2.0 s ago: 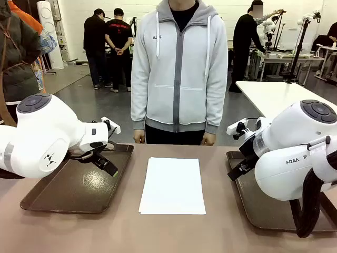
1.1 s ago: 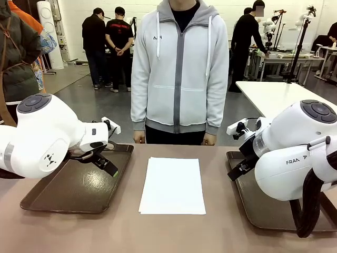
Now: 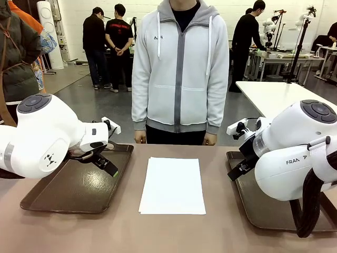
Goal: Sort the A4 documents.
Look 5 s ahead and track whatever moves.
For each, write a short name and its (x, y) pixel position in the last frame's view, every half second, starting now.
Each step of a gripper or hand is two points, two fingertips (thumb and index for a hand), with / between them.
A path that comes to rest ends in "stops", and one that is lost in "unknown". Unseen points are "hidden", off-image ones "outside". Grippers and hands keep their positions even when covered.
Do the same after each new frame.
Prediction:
white A4 sheet: (173, 185) (173, 185) (173, 185) (173, 185) (173, 185) (173, 185) (173, 185) (173, 185) (172, 185) (172, 184) (172, 172)
hand on the left: (144, 142)/(140, 144) (144, 142)/(140, 144) (144, 142)/(140, 144) (144, 142)/(140, 144) (144, 142)/(140, 144) (144, 142)/(140, 144) (144, 143)/(140, 144) (145, 145)/(140, 147) (153, 154)/(144, 156) (161, 163)/(147, 164) (151, 154)/(146, 157)
hand on the right: (204, 144)/(208, 147) (204, 144)/(208, 147) (204, 144)/(208, 147) (204, 144)/(208, 147) (204, 144)/(208, 147) (204, 144)/(208, 147) (204, 144)/(209, 147) (203, 143)/(207, 146) (197, 138)/(200, 140) (191, 132)/(193, 135) (196, 135)/(197, 140)
robot's left gripper: (115, 174)/(98, 162) (116, 174)/(100, 162) (104, 155)/(87, 148) (78, 144)/(68, 137) (68, 141)/(60, 135) stops
robot's right gripper: (248, 166)/(230, 178) (248, 166)/(230, 178) (259, 152)/(241, 160) (290, 132)/(273, 137) (296, 128)/(281, 132) stops

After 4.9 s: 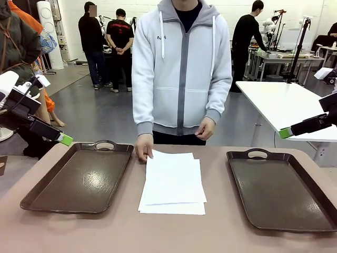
white A4 sheet: (173, 177) (168, 154) (162, 132) (163, 132) (162, 134) (162, 135) (157, 135) (158, 134) (160, 134) (161, 131) (164, 129)
hand on the left: (152, 158)/(146, 161) (148, 139)/(144, 142) (145, 126)/(139, 130) (147, 126)/(140, 131) (147, 126)/(141, 130) (148, 125)/(142, 129) (143, 126)/(136, 129) (145, 126)/(138, 129) (149, 125)/(143, 128) (148, 122)/(142, 126) (151, 122)/(144, 125)
hand on the right: (196, 133)/(197, 137) (194, 136)/(195, 145) (185, 129)/(192, 131) (191, 131)/(199, 133) (221, 137)/(235, 142) (252, 142)/(272, 150) (265, 141)/(285, 147) (266, 140)/(287, 146) (272, 141)/(292, 147) (269, 140)/(289, 148) (270, 139)/(290, 147)
robot's right gripper: (297, 130)/(281, 134) (297, 130)/(281, 134) (297, 130)/(281, 134) (297, 130)/(281, 134) (297, 130)/(281, 134) (297, 130)/(281, 134) (297, 130)/(281, 134) (297, 130)/(281, 134) (297, 130)/(282, 134) (284, 145)/(268, 145) (236, 141)/(227, 127)

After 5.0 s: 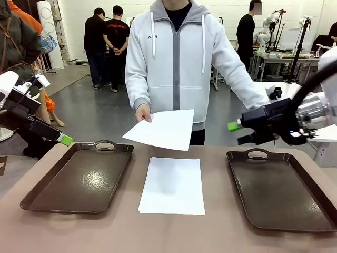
white A4 sheet: (164, 129) (166, 129) (168, 129) (168, 130) (167, 131) (166, 130) (167, 131) (166, 134) (167, 139) (169, 141) (176, 144)
hand on the left: (151, 122)/(144, 125) (152, 121)/(145, 125) (154, 122)/(147, 126) (154, 122)/(147, 126) (153, 123)/(146, 126) (152, 122)/(146, 126) (153, 122)/(146, 126) (151, 123)/(145, 127) (150, 125)/(146, 131) (151, 127)/(148, 134) (150, 131)/(147, 137)
robot's right gripper: (236, 141)/(227, 127) (208, 146)/(203, 128) (194, 145)/(190, 125) (186, 144)/(184, 124) (184, 138)/(182, 122) (182, 136)/(181, 129) (182, 133)/(182, 132) stops

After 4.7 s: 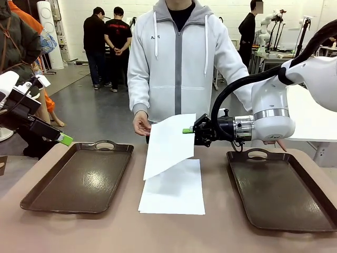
white A4 sheet: (169, 142) (181, 144) (193, 146) (213, 145) (235, 157) (254, 167) (262, 173) (270, 182) (275, 183) stops
hand on the left: (151, 128)/(150, 134) (148, 133)/(146, 138) (146, 139)/(142, 142) (141, 142)/(137, 144) stops
robot's right gripper: (183, 132)/(183, 132) (183, 132)/(183, 132) (189, 136)/(189, 136) (218, 134)/(218, 133) (246, 142)/(246, 142) (259, 153)/(259, 153) (272, 159)/(272, 159) (280, 171)/(280, 171) (286, 175)/(286, 175) (285, 178)/(284, 177) (289, 179)/(288, 179)

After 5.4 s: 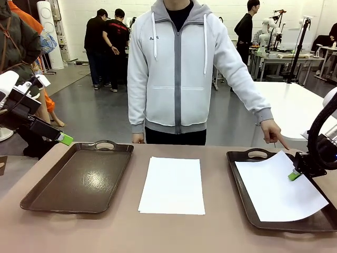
hand on the left: (142, 142)/(138, 144) (142, 142)/(138, 144) (142, 142)/(138, 144) (142, 142)/(138, 144) (147, 140)/(141, 143) (140, 139)/(135, 143) (132, 139)/(129, 142) (135, 141)/(132, 143) (142, 142)/(138, 144) stops
hand on the right: (268, 142)/(289, 150) (267, 142)/(289, 150) (256, 130)/(263, 133) (207, 141)/(211, 145) (204, 143)/(209, 146) (210, 144)/(214, 146) (215, 145)/(220, 146) (218, 144)/(224, 146) (215, 145)/(221, 146) (212, 145)/(217, 146) (211, 145)/(217, 147)
robot's right gripper: (293, 181)/(288, 178) (300, 180)/(286, 171) (311, 181)/(292, 169) (312, 181)/(293, 169) (312, 181)/(293, 169) (312, 181)/(293, 169) (313, 176)/(293, 166) (296, 125)/(280, 128) (283, 127)/(276, 136) (279, 137)/(275, 142) (283, 134)/(279, 137)

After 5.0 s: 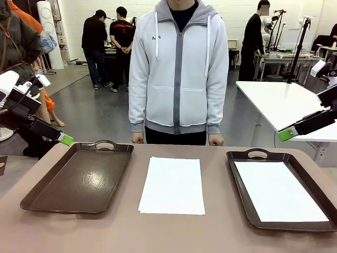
white A4 sheet: (173, 186) (173, 186) (173, 186) (170, 183) (166, 173) (163, 146) (157, 140) (156, 138) (160, 140) stops
hand on the left: (142, 142)/(137, 144) (142, 142)/(137, 144) (159, 157)/(145, 162) (153, 159)/(143, 160) (145, 146)/(141, 153) (143, 132)/(136, 135) (145, 130)/(138, 133) (146, 130)/(139, 132) (147, 130)/(140, 133) stops
hand on the right: (211, 145)/(217, 147) (208, 145)/(212, 147) (200, 155)/(204, 162) (191, 156)/(196, 161) (188, 150)/(193, 154) (184, 134)/(190, 137) (185, 131)/(189, 134) (201, 131)/(210, 136) (247, 139)/(266, 146) (264, 145)/(286, 152) (263, 143)/(284, 150)

